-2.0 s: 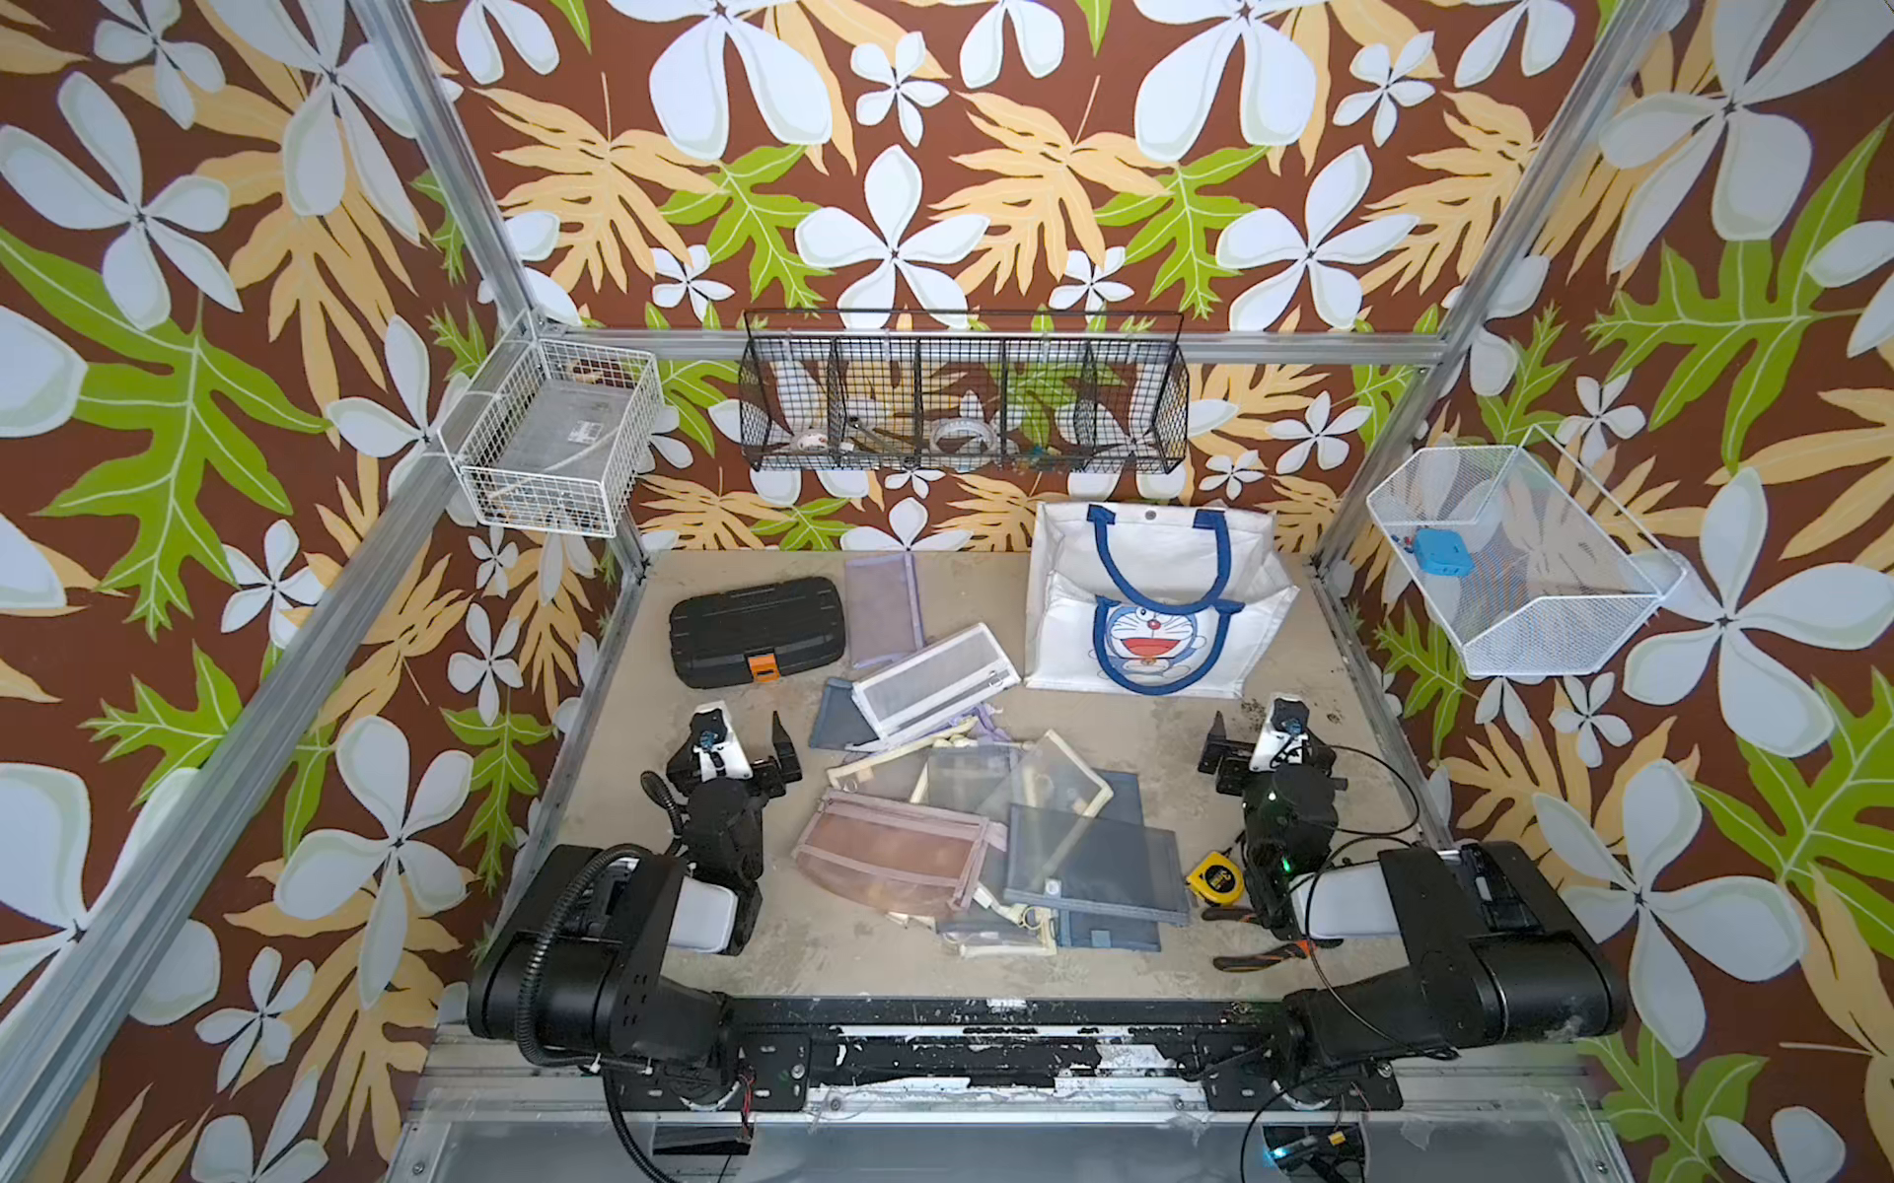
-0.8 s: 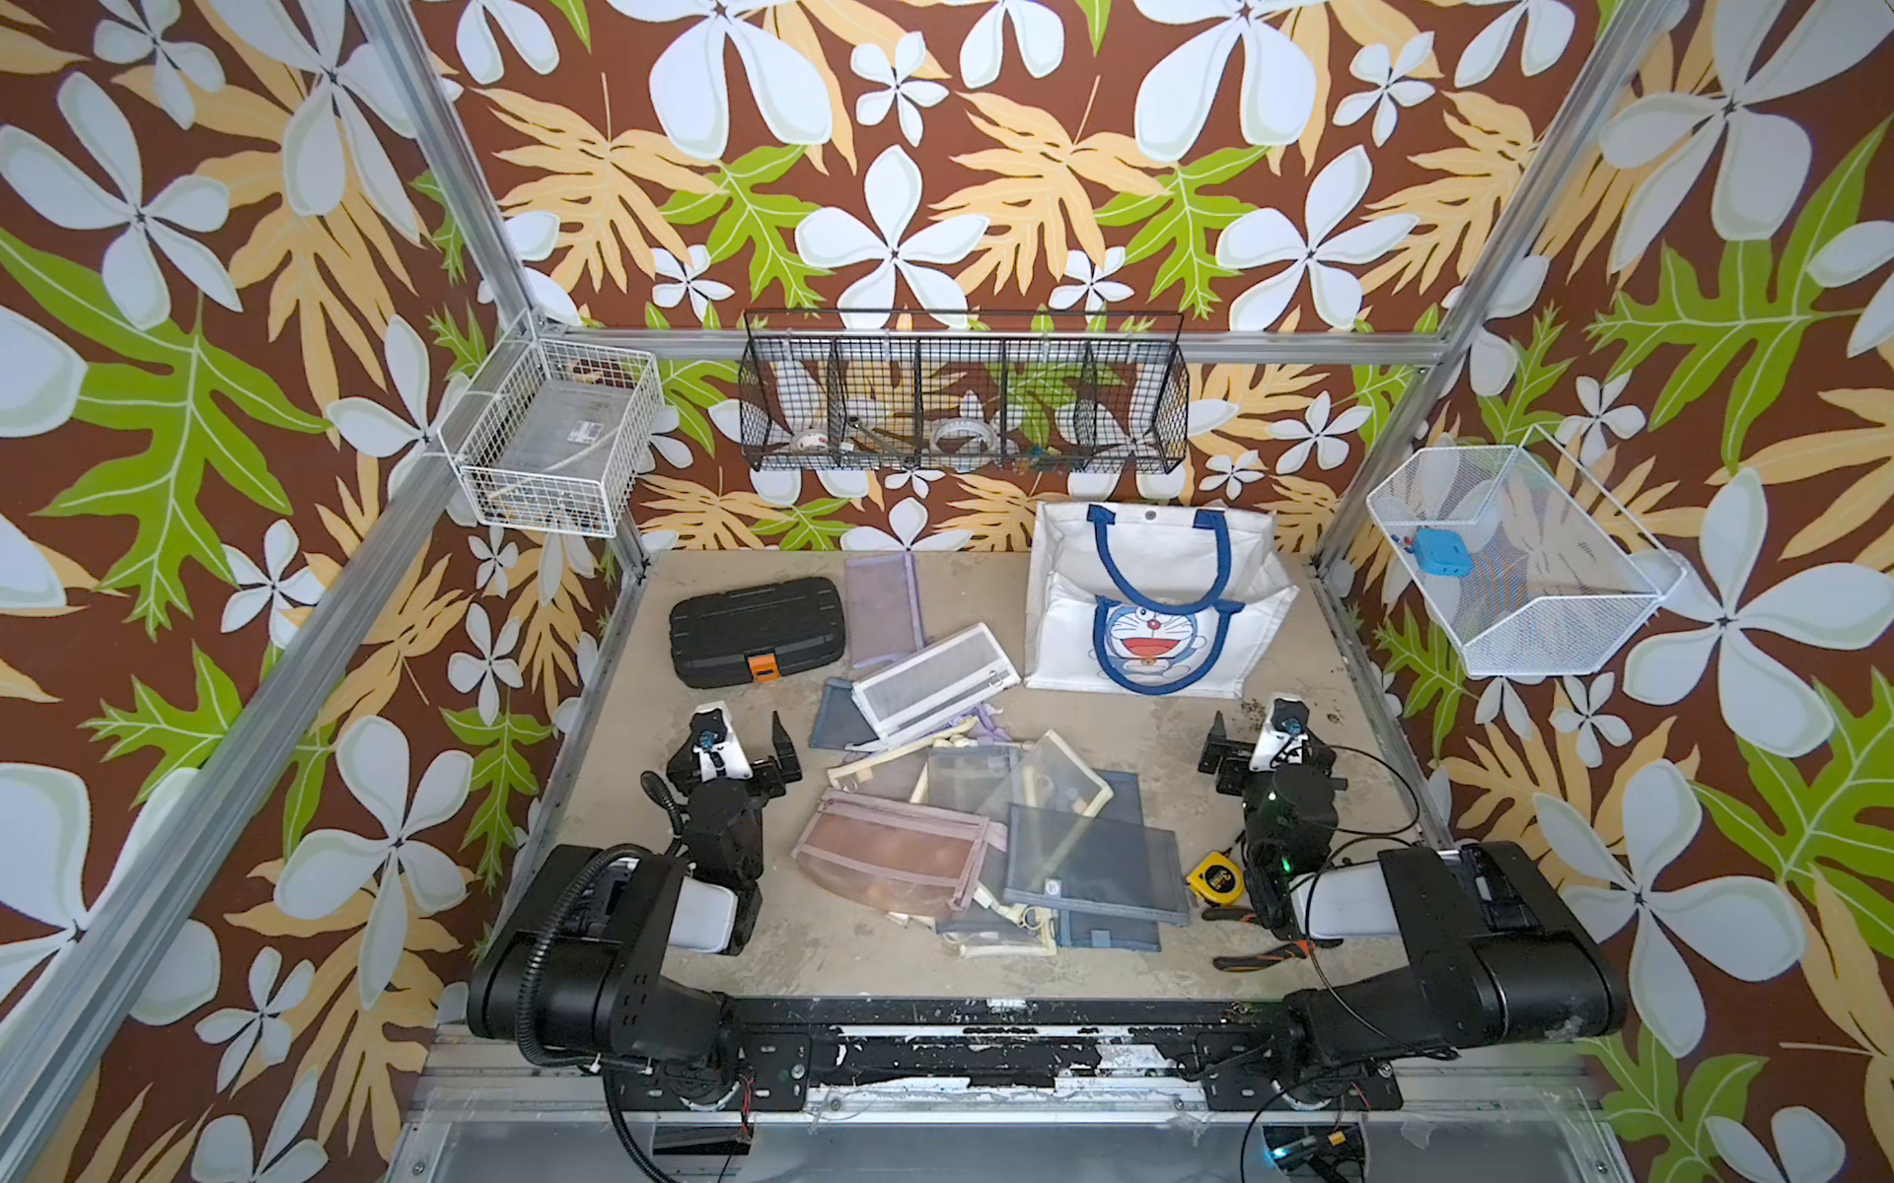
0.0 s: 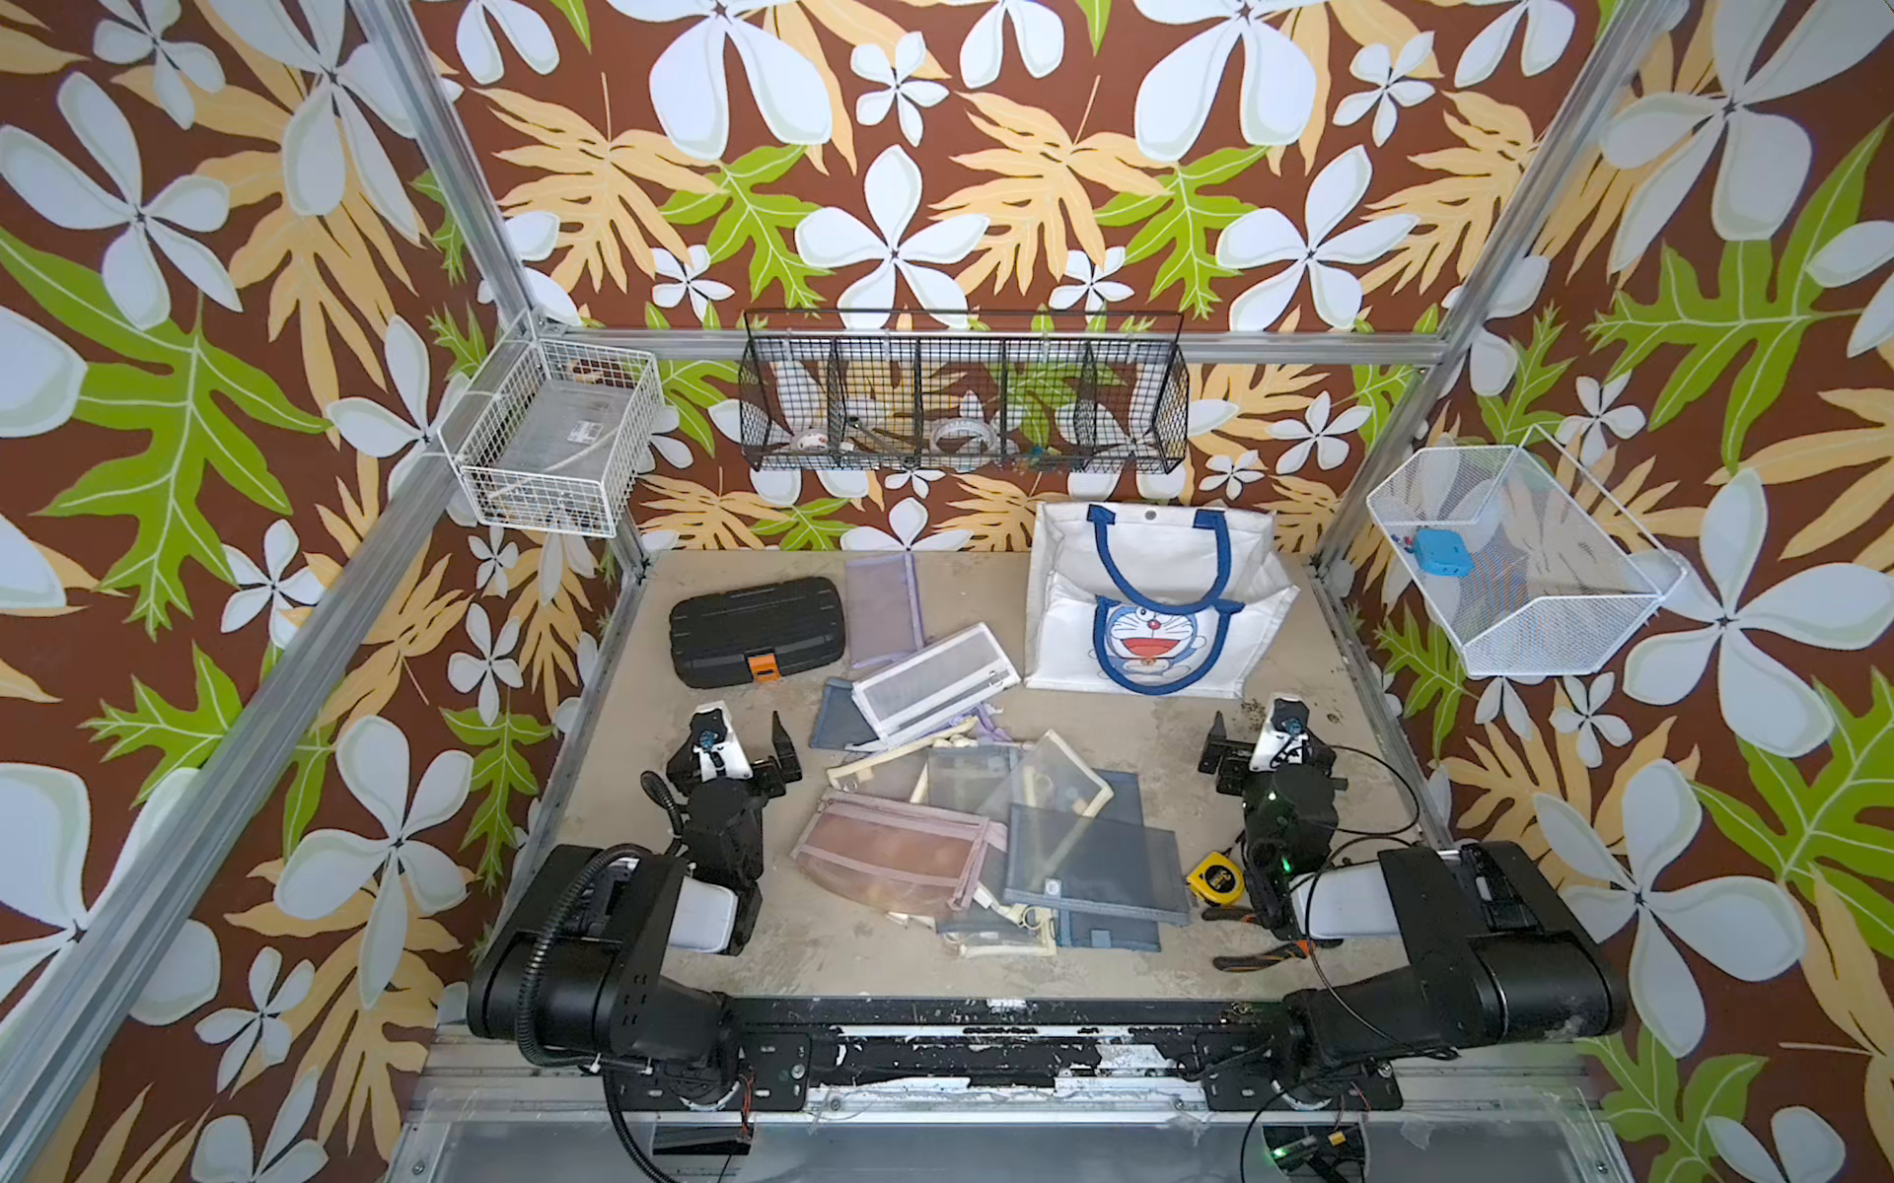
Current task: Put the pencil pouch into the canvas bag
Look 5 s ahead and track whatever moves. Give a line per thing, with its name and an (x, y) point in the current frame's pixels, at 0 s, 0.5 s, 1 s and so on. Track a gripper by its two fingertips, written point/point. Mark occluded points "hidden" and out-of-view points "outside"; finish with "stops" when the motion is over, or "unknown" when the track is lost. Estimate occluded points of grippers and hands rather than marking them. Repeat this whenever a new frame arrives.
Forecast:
pink mesh pouch: (894, 852) (894, 852) (894, 852) (894, 852) (894, 852) (900, 846) (900, 837) (906, 757) (935, 729) (965, 757) (1004, 709)
robot's left gripper: (697, 732)/(773, 717) (695, 728)/(772, 712) (705, 675)/(774, 642) (789, 826)/(839, 784) (818, 890)/(850, 843) (832, 879)/(851, 843) (841, 845)/(842, 842) (837, 769)/(838, 767) (878, 714)/(879, 715) (907, 736)/(908, 739) (902, 717)/(915, 747)
robot's right gripper: (1221, 716)/(1300, 728) (1222, 715)/(1301, 726) (1240, 642)/(1324, 658) (1073, 793)/(1139, 767) (1020, 820)/(1082, 783) (1017, 809)/(1078, 774) (1034, 799)/(1096, 766) (1031, 793)/(1091, 749) (1032, 754)/(1078, 685) (1006, 800)/(1020, 726) (1017, 743)/(1018, 740)

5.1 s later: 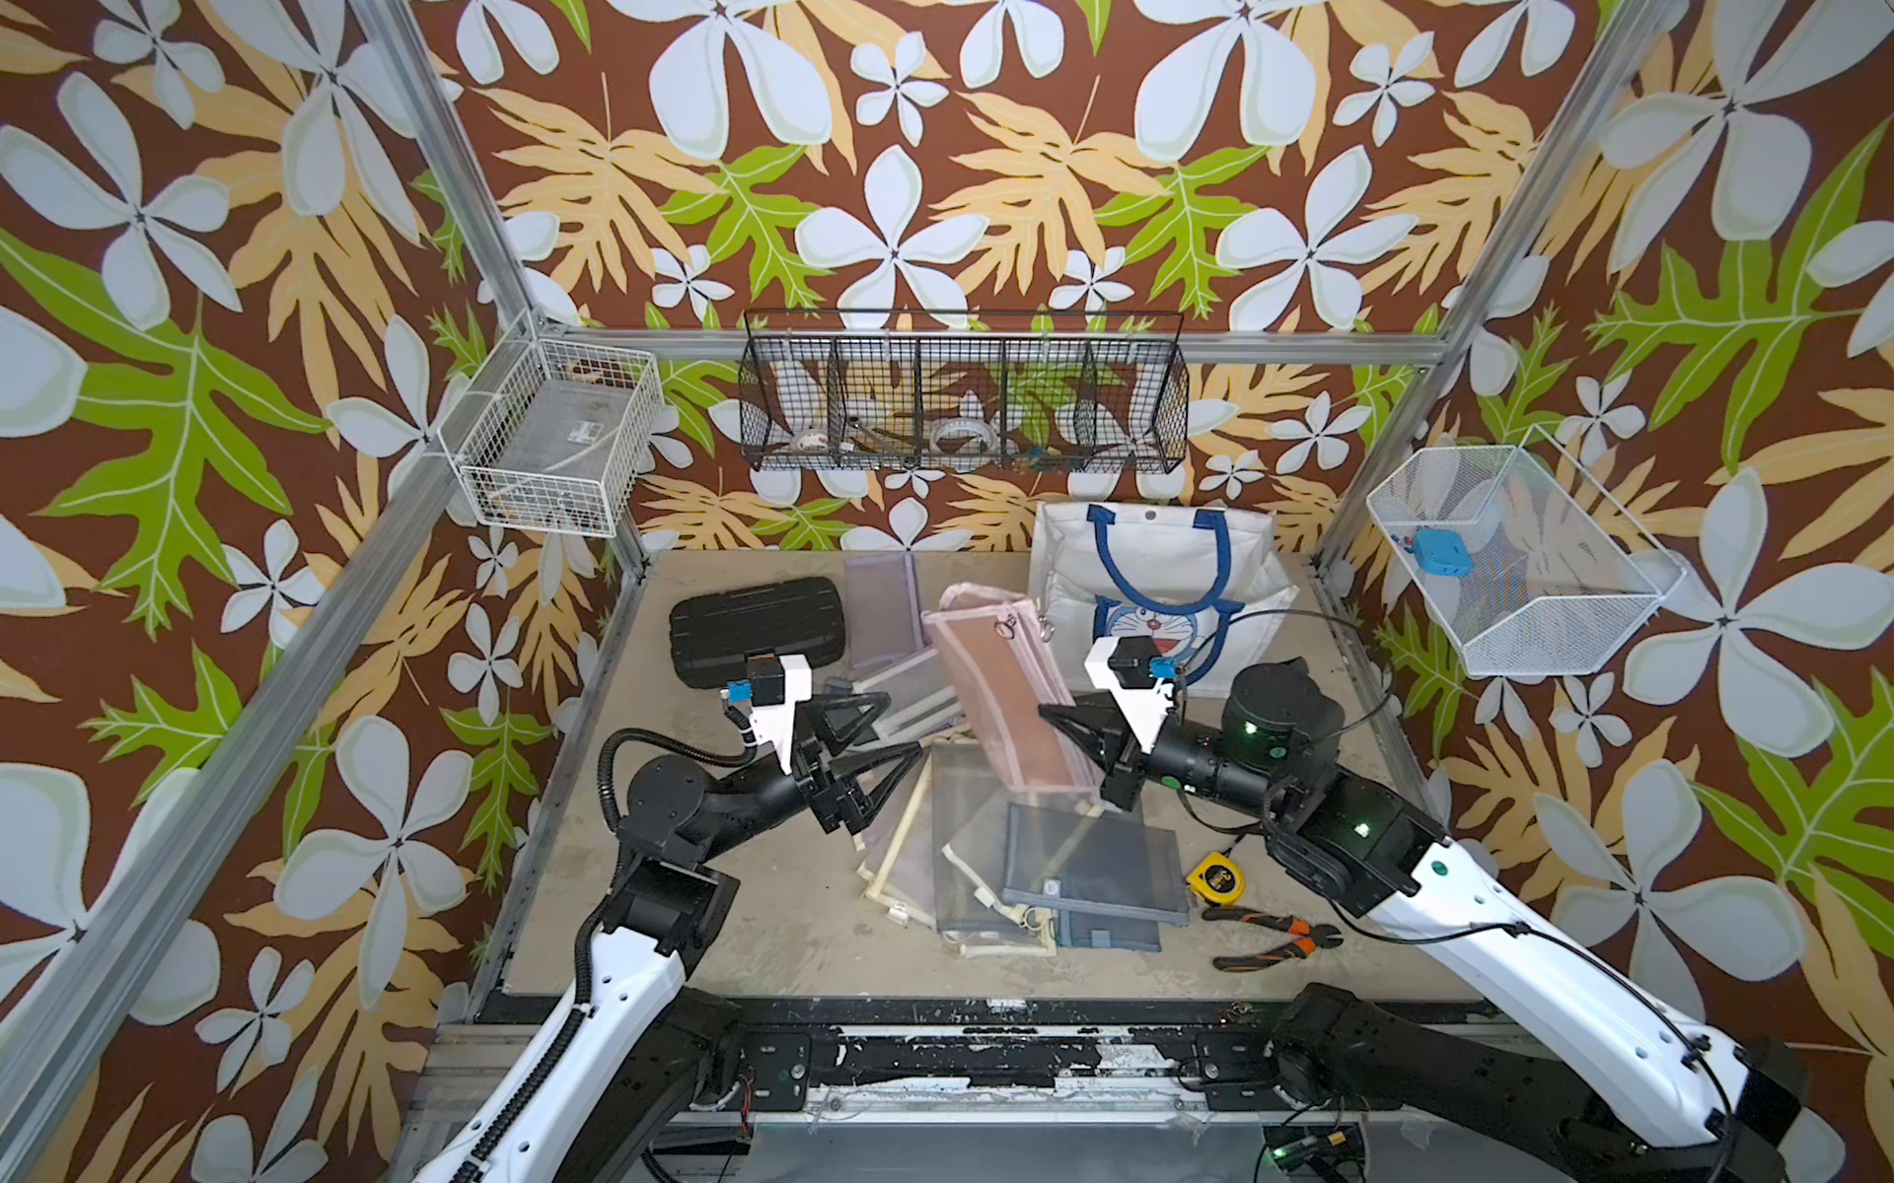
pink mesh pouch: (1012, 695) (1184, 521) (1281, 505) (1311, 567) (1346, 587) (1385, 580) (1383, 590) (1392, 593) (1393, 597) (1387, 596) (1368, 590)
white canvas bag with blue handles: (1154, 600) (1154, 600) (1154, 600) (1154, 600) (1160, 613) (1169, 633) (1176, 662) stops
robot's left gripper: (888, 698)/(917, 746) (876, 736)/(909, 747) (1083, 616)/(1125, 629) (1128, 565)/(1175, 615) (1113, 615)/(1121, 631) (1133, 656)/(1135, 660) (1139, 704)/(1162, 745) (1166, 646)/(1213, 696) (1175, 553)/(1228, 590) (1167, 525)/(1217, 548) (1163, 496)/(1176, 503)
robot's right gripper: (1039, 711)/(1040, 709) (1188, 508)/(1191, 506) (1309, 538)/(1313, 537) (1326, 616)/(1329, 615) (1351, 612)/(1355, 612) (1383, 614)/(1387, 614) (1374, 626)/(1377, 626) (1385, 630)/(1389, 630) (1391, 634)/(1395, 634) (1386, 628)/(1390, 628) (1372, 620)/(1376, 620)

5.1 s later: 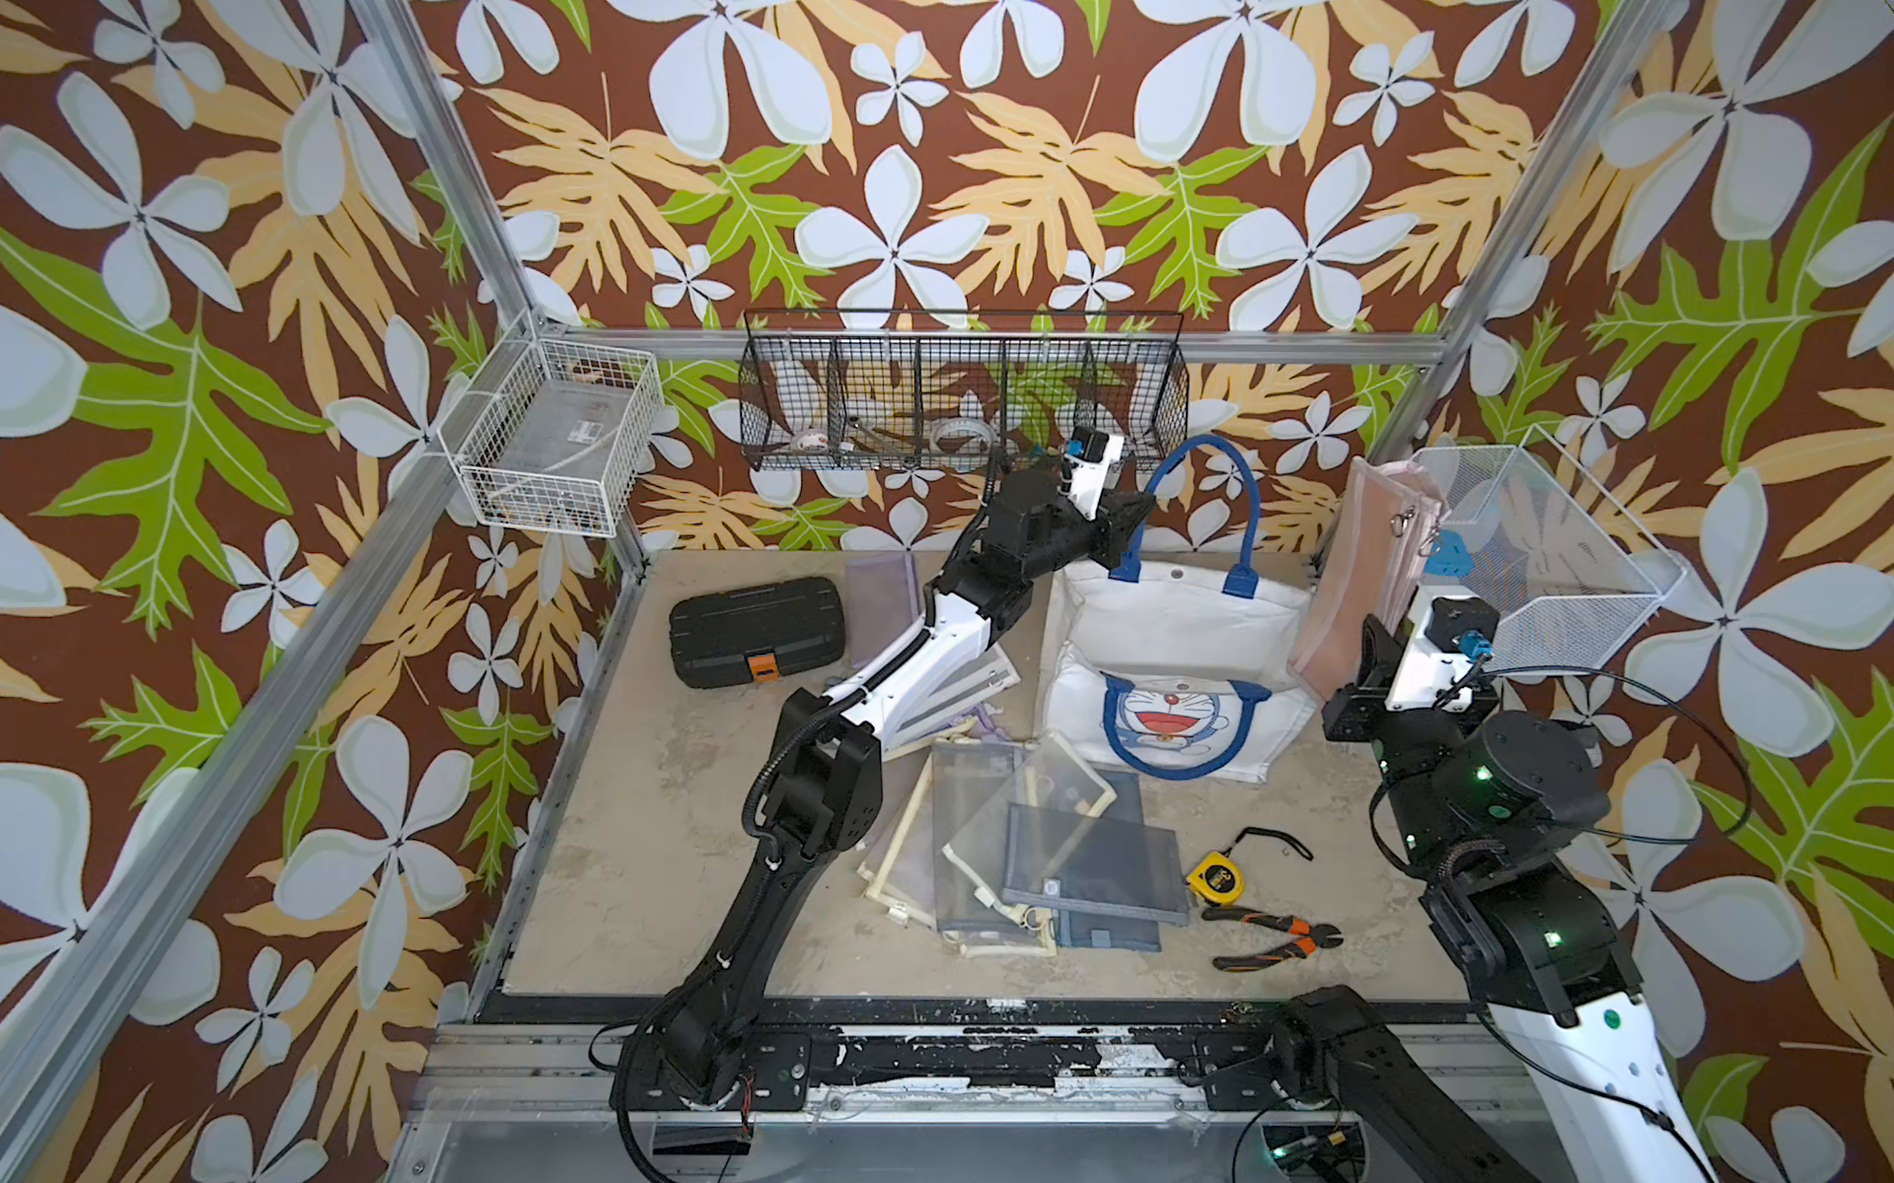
pink mesh pouch: (1364, 589) (1329, 580) (1219, 526) (1156, 584) (1134, 635) (1129, 645) (1127, 648) hidden hidden hidden hidden
robot's left gripper: (1157, 497)/(1163, 501) (1143, 534)/(1152, 539) (1085, 542)/(1117, 559) (983, 603)/(1008, 612) (982, 617)/(1013, 623) (981, 622)/(1013, 627) (978, 630)/(1010, 636) (975, 649)/(1010, 660) (965, 657)/(1001, 670) (955, 658)/(992, 671) (915, 681)/(960, 685)
robot's right gripper: (1367, 619)/(1370, 619) (1333, 608)/(1337, 608) (1245, 537)/(1248, 535) (1196, 596)/(1198, 594) (1212, 640)/(1214, 637) (1196, 665)/(1203, 654) (1187, 655)/(1219, 614) (1250, 528)/(1296, 514) (1241, 506)/(1267, 501) (1235, 563)/(1249, 560) (1190, 543)/(1247, 528)

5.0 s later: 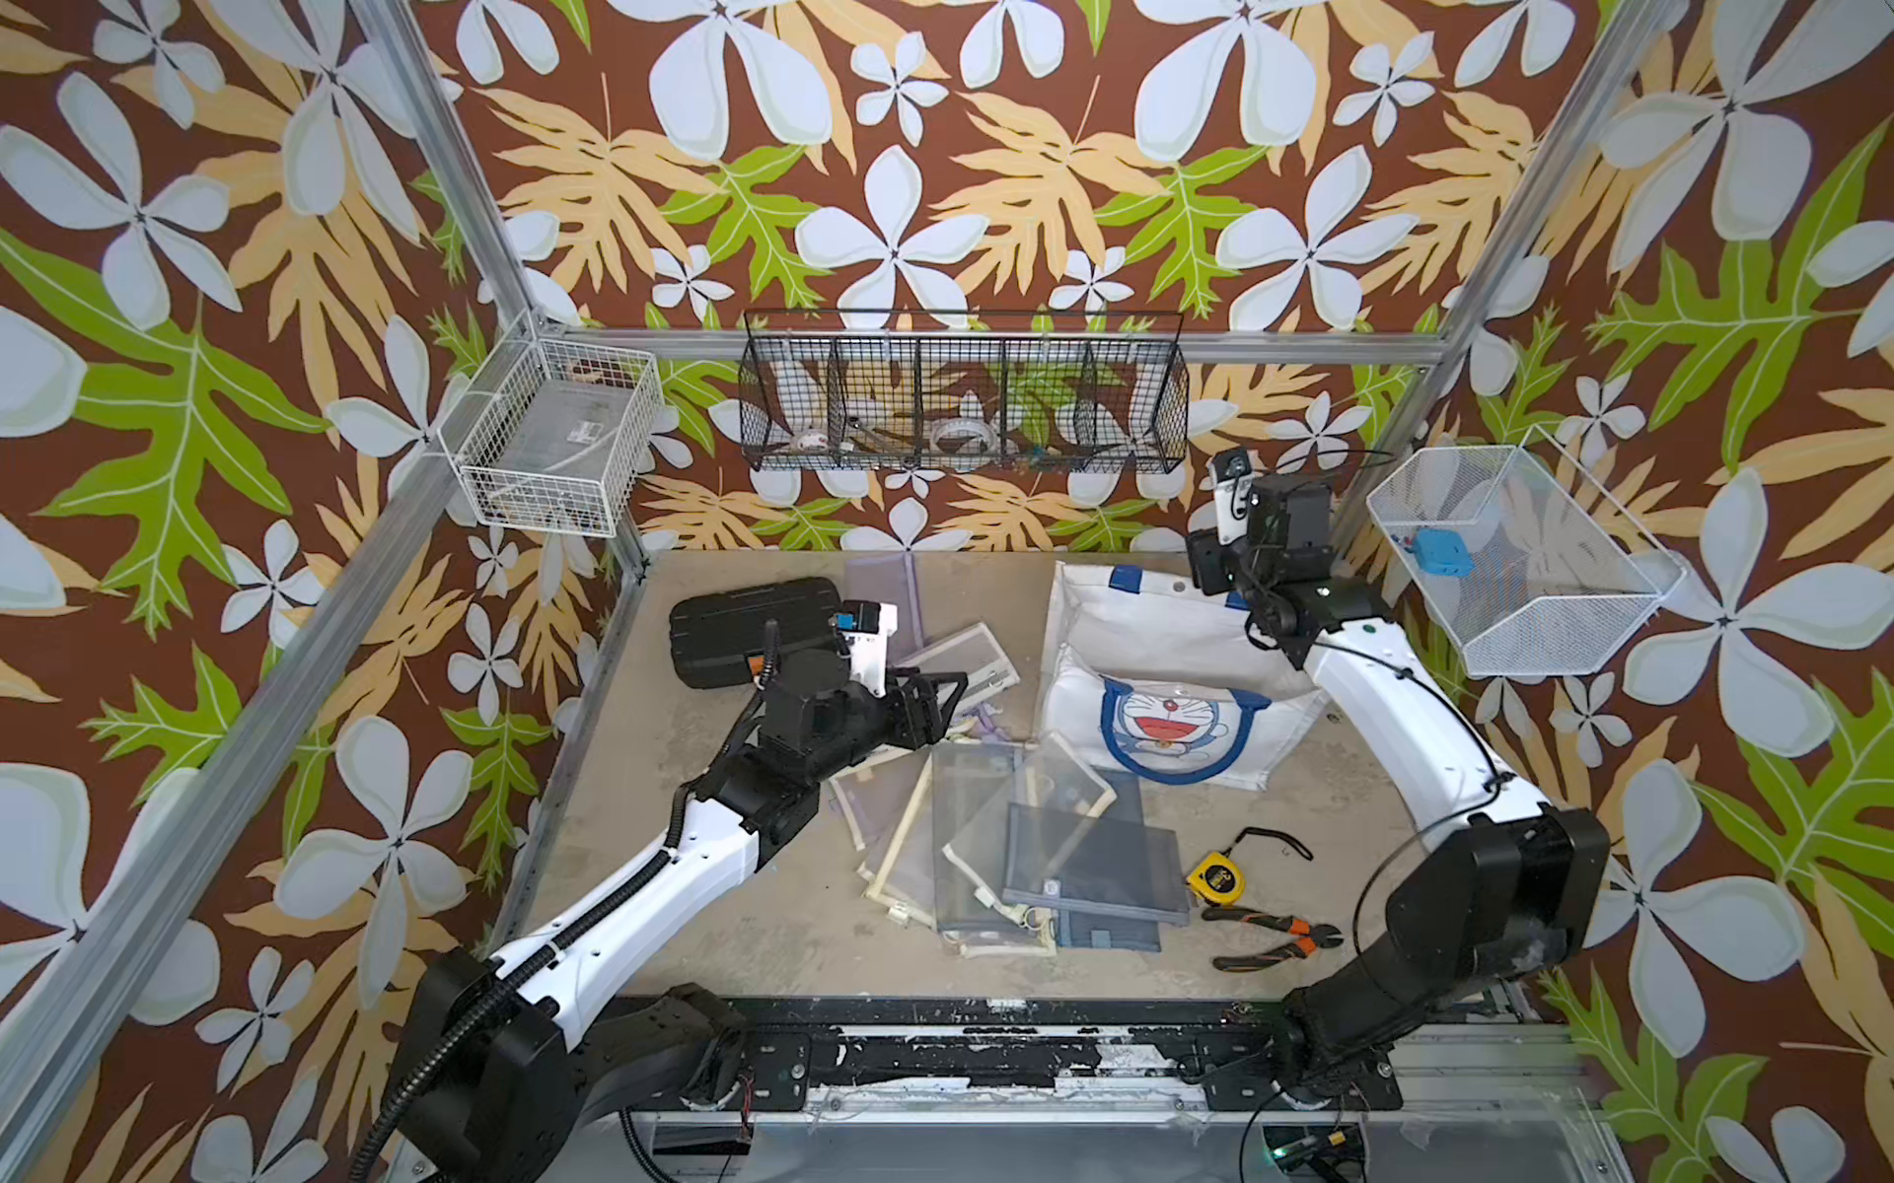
grey mesh pouch: (1098, 864) (1098, 864) (1098, 864) (1098, 864) (1100, 864) (1096, 858) (1064, 810) (1031, 749) (1041, 734) (1078, 733) (1120, 654)
robot's left gripper: (923, 673)/(967, 679) (899, 788)/(941, 794) (987, 882)/(1025, 893) (983, 885)/(1021, 890) (1002, 885)/(1035, 886) (1039, 874)/(1054, 874) (1036, 849)/(1038, 850) (951, 794)/(954, 796) (968, 786)/(969, 789) (975, 801)/(976, 804) (947, 763)/(980, 796)
robot's right gripper: (1199, 537)/(1254, 524) (1052, 700)/(1110, 657) (1068, 803)/(1127, 755) (1082, 823)/(1142, 789) (1077, 853)/(1134, 835) (1079, 866)/(1130, 854) (1072, 835)/(1124, 811) (1067, 836)/(1099, 779) (1056, 805)/(1063, 756) (1080, 769)/(1080, 762) (1108, 654)/(1110, 653)

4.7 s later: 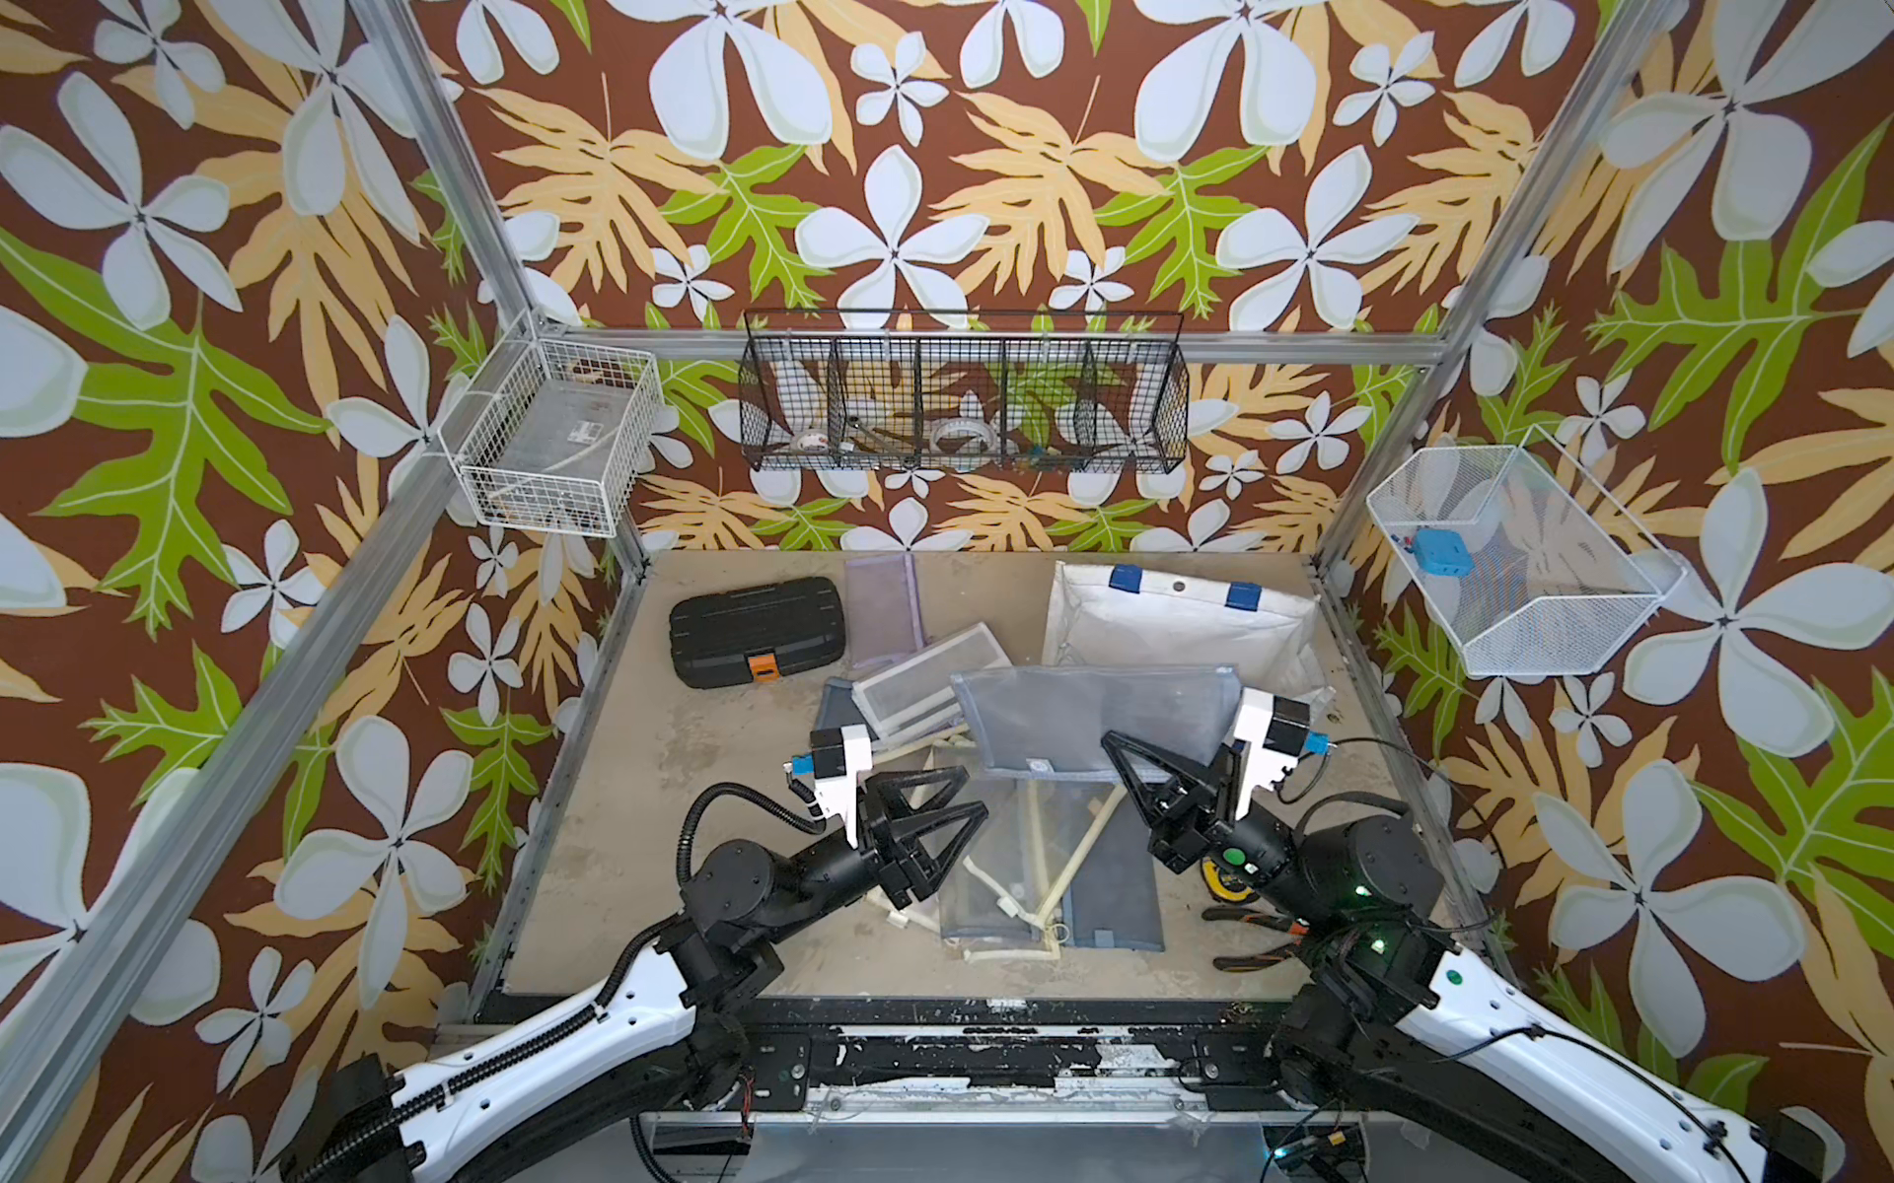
grey mesh pouch: (1095, 725) (1142, 591) (1140, 625) (1141, 648) hidden hidden hidden hidden hidden hidden hidden
cream mesh pouch: (1042, 831) (1042, 831) (1042, 831) (1042, 831) (1042, 831) (1042, 831) (1042, 831) (1039, 831) (1028, 813) (978, 731) (990, 702)
robot's left gripper: (965, 772)/(983, 806) (933, 767)/(969, 800) (927, 761)/(967, 801) (938, 763)/(979, 801) (946, 777)/(994, 801) (964, 815)/(1005, 832) (977, 819)/(1016, 833) (989, 849)/(1015, 857) (1008, 839)/(1010, 840) (943, 776)/(945, 778) (946, 772)/(948, 775)
robot's right gripper: (1104, 736)/(1105, 733) (1141, 590)/(1144, 588) (1196, 619)/(1198, 617) (1202, 659)/(1226, 633) (1169, 635)/(1222, 595) (1104, 770)/(1159, 735) (1065, 846)/(1116, 830) (1052, 871)/(1104, 859) (1048, 851)/(1097, 834) (1043, 815)/(1083, 789) (1033, 761)/(1042, 728)

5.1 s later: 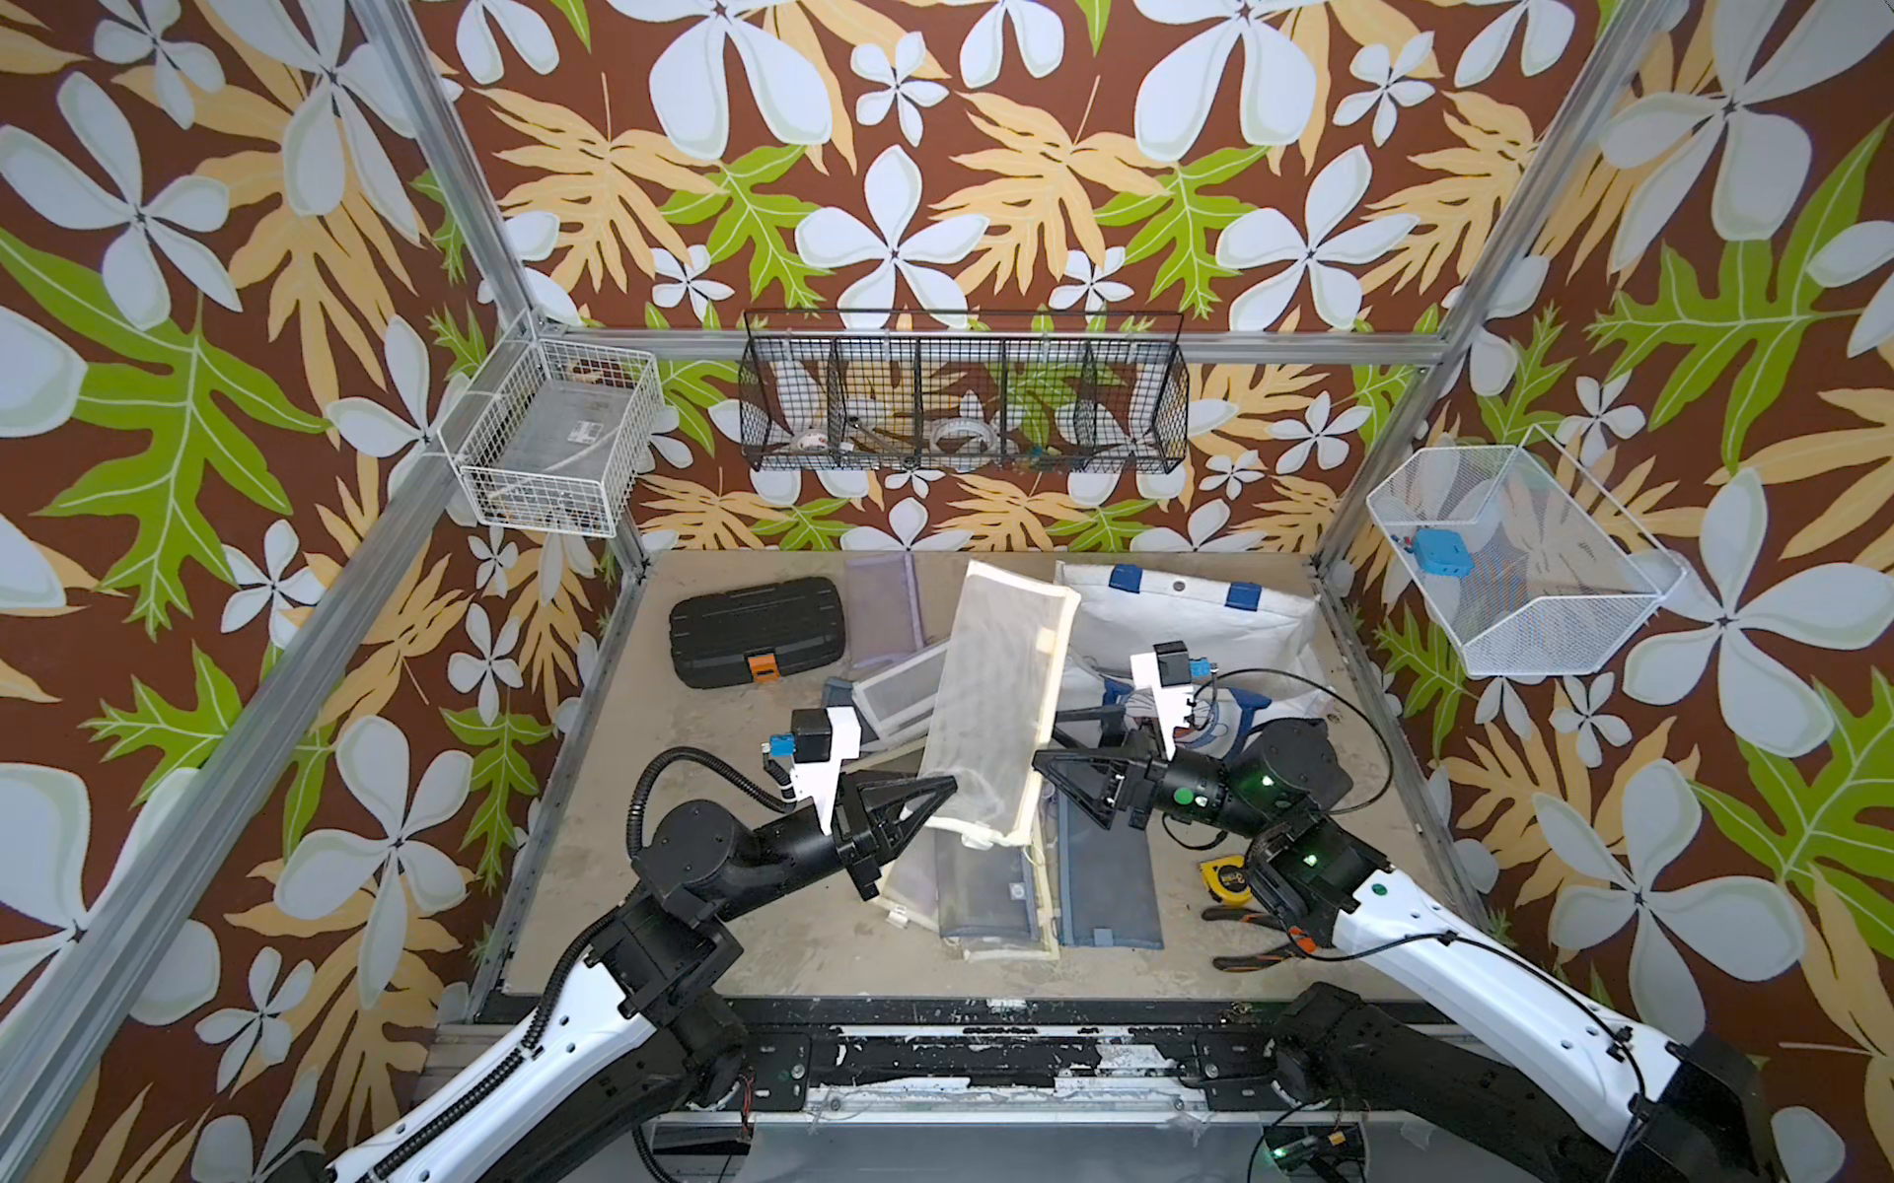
white canvas bag with blue handles: (1181, 674) (1181, 674) (1181, 674) (1181, 674) (1181, 674) (1181, 674) (1180, 673) (1175, 665) (1169, 657) (1172, 629) (1175, 630)
cream mesh pouch: (997, 704) (1028, 721) (1067, 668) (1155, 591) (1142, 631) (1139, 657) hidden hidden hidden hidden hidden
robot's left gripper: (953, 778)/(955, 780) (965, 802)/(966, 805) (949, 761)/(983, 813) (921, 767)/(970, 803) (921, 766)/(968, 805) (925, 764)/(972, 803) (961, 729)/(1015, 749) (953, 738)/(1003, 755) (936, 731)/(986, 749) (916, 744)/(969, 758) (911, 800)/(955, 807)
robot's right gripper: (1035, 757)/(1041, 722) (1053, 722)/(1053, 716) (1092, 663)/(1094, 662) (1172, 590)/(1175, 588) (1190, 627)/(1192, 625) (1165, 664)/(1203, 620) (1190, 663)/(1257, 634) (1130, 792)/(1184, 783) (1118, 719)/(1169, 720) (1125, 684)/(1173, 686) (1091, 777)/(1145, 756)

